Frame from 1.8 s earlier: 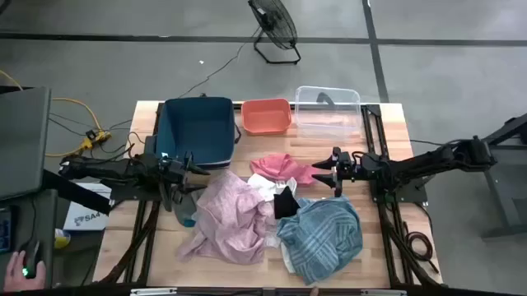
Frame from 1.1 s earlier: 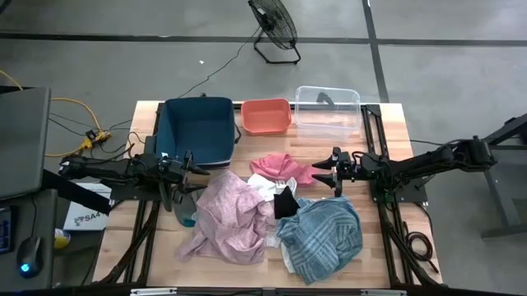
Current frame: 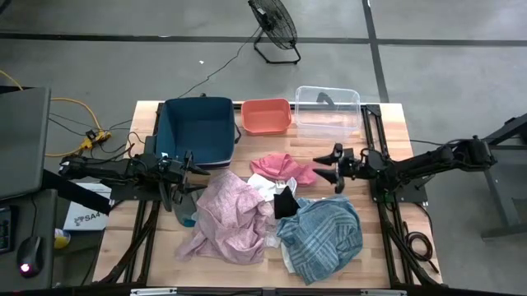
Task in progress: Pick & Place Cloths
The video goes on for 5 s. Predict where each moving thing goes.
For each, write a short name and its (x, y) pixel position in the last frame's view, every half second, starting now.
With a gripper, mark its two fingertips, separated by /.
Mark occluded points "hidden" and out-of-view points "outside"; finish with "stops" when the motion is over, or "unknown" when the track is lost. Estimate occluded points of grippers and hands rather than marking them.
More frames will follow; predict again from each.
small bright pink cloth: (285, 169) (285, 169) (284, 169) (282, 169) (278, 166) (278, 158) (290, 135) (317, 102) (327, 101) (328, 111) (325, 116)
robot's right gripper: (312, 168)/(312, 159) (301, 166)/(303, 155) (299, 167)/(304, 162) (292, 177)/(296, 170) (290, 172)/(291, 169) (281, 157)/(281, 157) (298, 125)/(298, 125) (327, 96)/(327, 96) (335, 93)/(336, 93) (328, 102)/(329, 102) (326, 112)/(326, 112)

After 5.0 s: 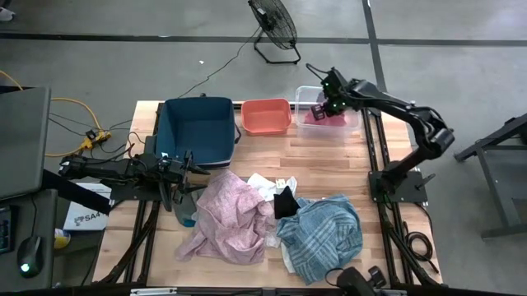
blue plaid garment: (321, 237) (321, 237) (321, 237) (321, 237) (321, 237) (321, 237) (321, 237) (321, 238) (321, 238) (320, 237) (311, 208)
robot's right gripper: (326, 112)/(326, 112) (323, 114)/(327, 113) (323, 114)/(330, 111) (331, 134)/(338, 130) (340, 183)/(344, 176) (327, 218)/(326, 208) (331, 230)/(328, 217) (329, 229)/(323, 215) (325, 222)/(321, 210) (323, 219)/(322, 217) (315, 197)/(315, 195)

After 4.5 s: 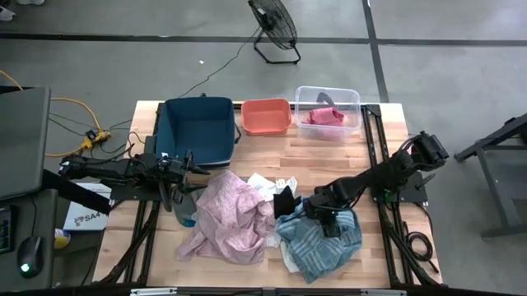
blue plaid garment: (320, 237) (311, 208) (302, 179) (294, 150) (291, 131) (290, 129) (285, 132) (280, 117) (278, 96) (272, 101) (271, 112)
robot's left gripper: (210, 176)/(208, 188) (210, 176)/(208, 188) (210, 176)/(208, 188) (210, 176)/(208, 188) (210, 176)/(208, 188) (209, 168)/(207, 179) (204, 140)/(207, 161) (231, 129)/(237, 153) (254, 114)/(269, 136) (253, 96)/(271, 115) (265, 105)/(279, 127)
robot's right gripper: (323, 219)/(322, 217) (315, 197)/(315, 195) (314, 169)/(314, 166) (316, 133)/(317, 130) (314, 116)/(315, 114) (313, 115)/(314, 113) (307, 119)/(308, 116) (301, 102)/(302, 100) (302, 81)/(303, 79) (285, 99)/(286, 97) (278, 124)/(279, 122)

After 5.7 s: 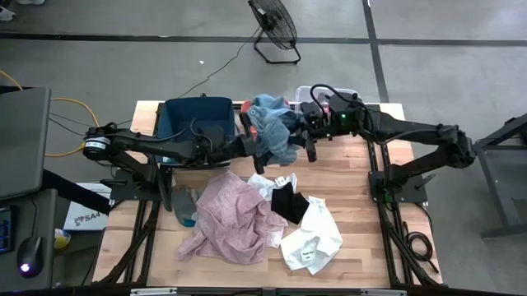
blue plaid garment: (273, 128) (272, 136) (268, 136) (263, 125) (214, 99) (205, 106) (202, 123) (198, 135) stops
robot's left gripper: (276, 119)/(284, 145) (277, 124)/(283, 146) (274, 132)/(278, 141) (265, 123)/(269, 131) (213, 79)/(221, 84) (202, 86)/(209, 91) (200, 106)/(207, 110) (194, 122)/(200, 125) (199, 127)/(205, 131) (202, 127)/(206, 132) (193, 126)/(204, 138)
robot's right gripper: (277, 141)/(277, 139) (271, 145)/(271, 144) (274, 148)/(273, 143) (298, 144)/(299, 133) (302, 137)/(304, 126) stops

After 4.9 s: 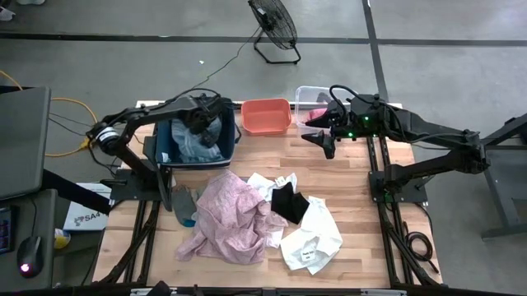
black sock: (289, 204) (289, 204) (289, 204) (289, 204) (289, 204) (288, 205) (285, 199) (282, 191) (279, 173) (276, 113) (274, 95)
robot's left gripper: (193, 125)/(205, 138) (193, 122)/(204, 133) (204, 122)/(212, 133) (205, 128)/(213, 140) (200, 115)/(209, 128) stops
robot's right gripper: (302, 136)/(305, 125) (304, 138)/(307, 127) (307, 167)/(306, 155) (302, 190)/(298, 178) (298, 206)/(294, 194) (291, 205)/(288, 195) (287, 202)/(287, 201) (281, 190)/(281, 190) (272, 146)/(272, 146) (284, 79)/(284, 79) (278, 54)/(278, 54)

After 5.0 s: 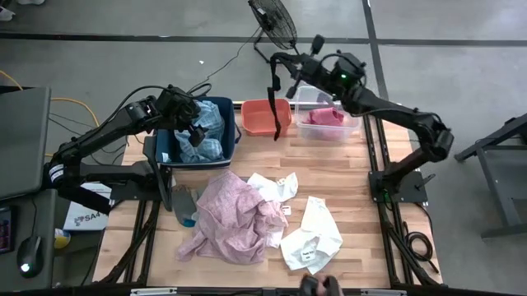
black sock: (274, 95) (265, 97) (269, 91) (272, 96) (268, 109) (266, 115) (264, 120) stops
robot's left gripper: (199, 116)/(208, 128) (199, 116)/(208, 128) (199, 116)/(208, 128) (198, 116)/(207, 129) (198, 117)/(207, 130) (199, 119)/(208, 131) (201, 126)/(209, 138) (208, 126)/(214, 138) (220, 129)/(222, 143) stops
robot's right gripper: (278, 54)/(278, 54) (275, 48)/(275, 48) (283, 39)/(284, 39) (275, 59)/(275, 59) (267, 84)/(267, 84) (264, 99)/(264, 99) (265, 104)/(267, 103) (273, 103)/(280, 96) (298, 141)/(302, 132) (320, 194)/(323, 183) (321, 229)/(325, 219)

